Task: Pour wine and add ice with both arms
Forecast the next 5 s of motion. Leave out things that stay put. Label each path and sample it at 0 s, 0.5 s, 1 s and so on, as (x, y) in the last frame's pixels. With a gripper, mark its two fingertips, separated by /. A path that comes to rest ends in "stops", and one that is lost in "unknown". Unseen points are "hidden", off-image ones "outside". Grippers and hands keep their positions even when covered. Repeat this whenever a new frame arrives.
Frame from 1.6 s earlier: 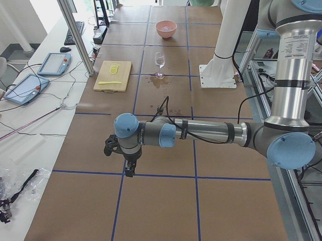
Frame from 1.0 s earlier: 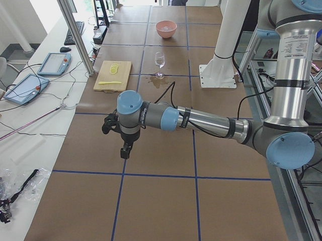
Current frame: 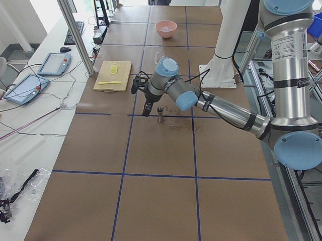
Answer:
robot's left gripper: (144, 115)/(148, 101) (160, 110)/(161, 97) (168, 109)/(167, 96) (170, 115)/(169, 103) (167, 118)/(166, 106) (165, 119)/(164, 108) (163, 121)/(162, 110) (162, 121)/(161, 112) (162, 120)/(161, 111) stops

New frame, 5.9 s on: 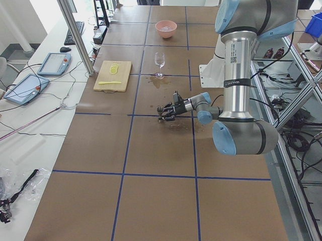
steel jigger: (160, 114) (159, 112) (158, 110) (156, 105) (152, 93) (151, 81) (150, 70) (150, 60) (152, 53) (155, 55) (156, 55)
robot's left gripper: (159, 119)/(158, 113) (158, 118)/(158, 116) (156, 117)/(156, 114) (154, 109)/(154, 106) (150, 97)/(150, 94) (145, 87)/(146, 85) (145, 75)/(146, 73) (147, 61)/(148, 59) (149, 56)/(150, 54) (152, 57)/(153, 56) (153, 56)/(154, 56)
robot's right gripper: (153, 4)/(154, 0) (153, 4)/(154, 0) (154, 4)/(155, 1) (154, 3)/(155, 1) (153, 3)/(154, 1) (153, 4)/(154, 1) (152, 5)/(154, 2) (152, 6)/(153, 3) (151, 7)/(153, 4) (154, 8)/(156, 5) (159, 12)/(160, 9)

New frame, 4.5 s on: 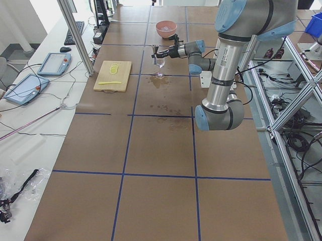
steel jigger: (155, 55) (156, 55) (157, 55) (157, 55) (156, 54) (156, 54) (155, 53) (154, 53) (153, 53) (153, 58) (152, 63)
robot's left gripper: (152, 57)/(153, 56) (153, 56)/(154, 56) (154, 57)/(155, 57) (155, 57)/(157, 58) (155, 55)/(156, 57) (153, 54)/(155, 56) (151, 53)/(152, 55) (149, 51)/(150, 54) (150, 51)/(151, 54) (150, 49)/(151, 52) (150, 54)/(151, 56)
robot's right gripper: (154, 8)/(156, 5) (159, 12)/(160, 9) (162, 14)/(164, 11) stops

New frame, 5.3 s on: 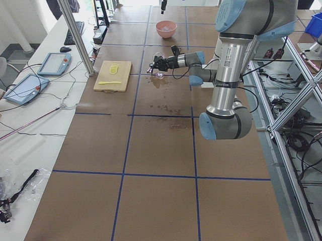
steel jigger: (152, 66) (153, 83) (155, 98) (155, 98) (156, 98) (156, 99) (156, 100) stops
robot's left gripper: (150, 65)/(151, 67) (151, 89)/(152, 91) (151, 99)/(152, 99) (153, 101)/(154, 99) (154, 101)/(155, 99) (153, 101)/(154, 99) (152, 102)/(153, 100) (152, 103)/(153, 101) stops
robot's right gripper: (163, 16)/(164, 12) (163, 16)/(164, 12) (163, 16)/(164, 12) (163, 16)/(164, 12) (163, 16)/(164, 13) (164, 20)/(165, 16) (167, 26)/(167, 21) (169, 29)/(168, 24) (169, 31)/(166, 26) stops

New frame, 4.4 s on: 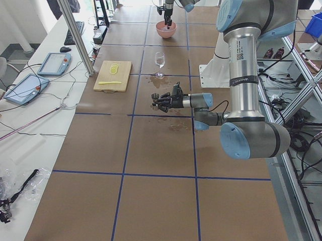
steel jigger: (155, 101) (155, 102) (155, 103) (155, 103) (155, 106) (155, 110) (155, 113) stops
clear ice cube: (167, 29) (167, 29) (167, 29) (167, 29) (166, 25) (164, 21) (163, 18) (162, 15) (161, 13) (159, 13) (158, 16)
robot's left gripper: (152, 104)/(153, 102) (152, 105)/(153, 102) (152, 106)/(153, 103) (152, 106)/(153, 103) (153, 107)/(153, 104) (153, 113)/(153, 110) (152, 118)/(152, 115) (152, 118)/(153, 116) (153, 116)/(154, 114) stops
robot's right gripper: (169, 31)/(166, 27) (168, 30)/(166, 27) (168, 31)/(166, 28) (168, 30)/(167, 29) (166, 27)/(165, 26) (164, 22)/(163, 21) (163, 19)/(163, 18) (163, 17)/(162, 16) (161, 15)/(161, 15) (160, 15)/(160, 14) (158, 16)/(158, 15)

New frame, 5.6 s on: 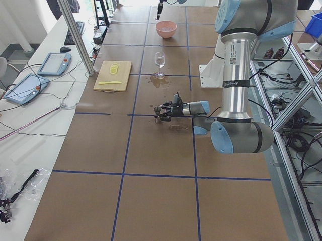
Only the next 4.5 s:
clear ice cube: (157, 19) (158, 25) (159, 30) (161, 35) (161, 42) (161, 46) (161, 48) (161, 50) (160, 55) (160, 62)
robot's left gripper: (154, 116)/(156, 110) (157, 119)/(160, 109) (162, 122)/(165, 112) (169, 120)/(173, 109) (178, 112)/(181, 102) (182, 107)/(185, 96) (182, 103)/(185, 92) (181, 102)/(184, 91) (179, 99)/(181, 88) (166, 97)/(170, 87)
robot's right gripper: (158, 21)/(158, 21) (159, 28)/(159, 27) (160, 31)/(160, 31) (162, 36)/(162, 36) (163, 44)/(163, 44) (162, 49)/(162, 49) (163, 52)/(164, 51) (162, 53)/(162, 52) (161, 49)/(162, 46) (159, 41)/(160, 38)

